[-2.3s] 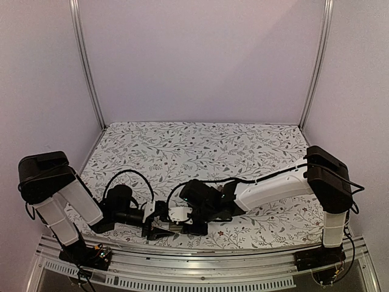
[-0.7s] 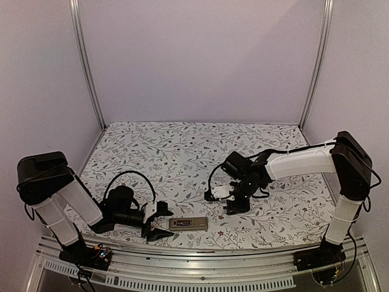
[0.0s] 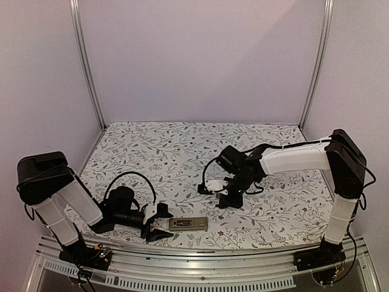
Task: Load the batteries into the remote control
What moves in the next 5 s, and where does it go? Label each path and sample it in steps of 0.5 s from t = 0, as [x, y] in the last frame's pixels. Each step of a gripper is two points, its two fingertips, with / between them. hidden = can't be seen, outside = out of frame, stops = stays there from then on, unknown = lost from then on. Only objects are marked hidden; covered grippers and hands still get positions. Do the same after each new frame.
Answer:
small grey battery cover: [221, 206] [200, 211] [180, 217] [179, 218] [181, 219] [183, 220] stops
robot's left gripper: [172, 217]/[173, 235] [173, 216]/[173, 233] [173, 217]/[173, 234] [173, 218]/[173, 234] [173, 218]/[173, 234] [173, 218]/[173, 234] [173, 220]/[173, 235] [169, 217]/[169, 235] [174, 217]/[173, 234] [179, 220]/[176, 239] [183, 224]/[179, 240]
robot's right gripper: [220, 207]/[220, 206] [204, 203]/[204, 202] [179, 216]/[179, 215] [179, 220]/[179, 219] [181, 220]/[181, 219] [183, 221]/[183, 221] [183, 223]/[183, 223] stops

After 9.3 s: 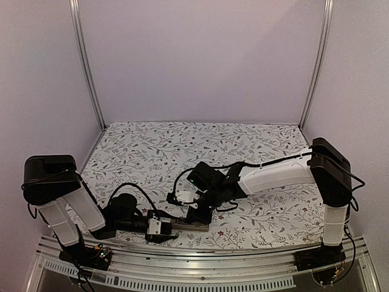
robot's right gripper: [188, 220]/[188, 219] [186, 222]/[187, 221] [186, 223]/[186, 221] [186, 223]/[186, 221] [188, 223]/[188, 222] [185, 227]/[186, 224] [184, 228]/[185, 224] [183, 228]/[184, 224] [182, 228]/[183, 224] [183, 228]/[184, 226] [181, 224]/[181, 222]

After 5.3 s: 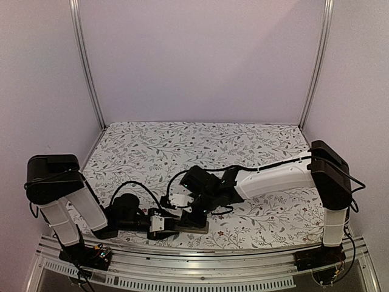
small grey battery cover: hidden hidden hidden hidden hidden [182, 221] [180, 220] [183, 219] [191, 217] [198, 218] [202, 218]
robot's left gripper: [179, 217]/[179, 232] [179, 218]/[179, 233] [179, 218]/[179, 233] [179, 217]/[179, 232] [179, 217]/[179, 233] [179, 217]/[179, 233] [180, 224]/[178, 239] [180, 216]/[178, 238] [187, 213]/[184, 233] [189, 216]/[190, 228] [183, 214]/[185, 233]
robot's right gripper: [182, 223]/[182, 222] [185, 224]/[185, 223] [184, 224]/[184, 223] [184, 221]/[184, 219] [184, 221]/[184, 219] [185, 223]/[185, 221] [183, 230]/[183, 229] [183, 228]/[184, 227] [192, 220]/[193, 218] [201, 219]/[202, 217] [204, 219]/[205, 218]

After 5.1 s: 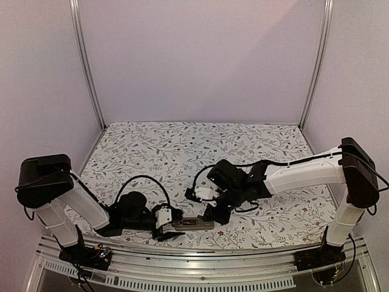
small grey battery cover: [202, 218] [196, 212] [196, 213] [198, 217] [192, 216] hidden hidden hidden [183, 223] stops
robot's left gripper: [182, 214]/[184, 233] [185, 222]/[186, 238] [187, 223]/[188, 238] [190, 222]/[190, 235] [191, 225]/[191, 229] [191, 226]/[191, 229] [190, 227]/[191, 230] [188, 227]/[188, 232] [178, 222]/[179, 231] stops
robot's right gripper: [204, 219]/[205, 218] [198, 214]/[199, 213] [198, 215]/[198, 214] [201, 219]/[201, 218] [195, 217]/[195, 215] [187, 220]/[187, 219] [192, 221]/[192, 219] [188, 224]/[188, 223] [186, 224]/[187, 223] [191, 222]/[191, 221] [190, 223]/[190, 222]

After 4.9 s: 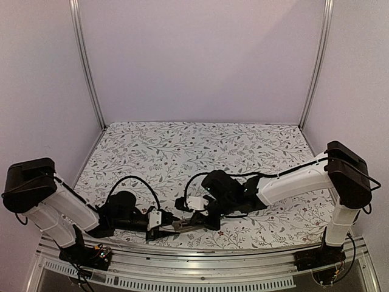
grey remote control: [191, 224] [191, 224] [191, 224] [191, 224] [191, 223] [191, 223] [191, 223] [190, 223] [190, 218] [190, 214] [190, 215]
robot's left gripper: [179, 220]/[179, 233] [182, 217]/[182, 228] [182, 221]/[182, 224] [182, 219]/[182, 221] [178, 218]/[179, 219] [178, 218]/[178, 220] [182, 214]/[182, 216] [180, 216]/[181, 218] [180, 213]/[180, 215] [181, 205]/[181, 207] [180, 208]/[180, 209]
robot's right gripper: [191, 224]/[191, 222] [188, 225]/[188, 223] [188, 226]/[188, 224] [187, 228]/[188, 217] [198, 230]/[199, 203] [201, 230]/[199, 210] [200, 228]/[198, 217] [199, 227]/[198, 215] [199, 220]/[199, 208] stops

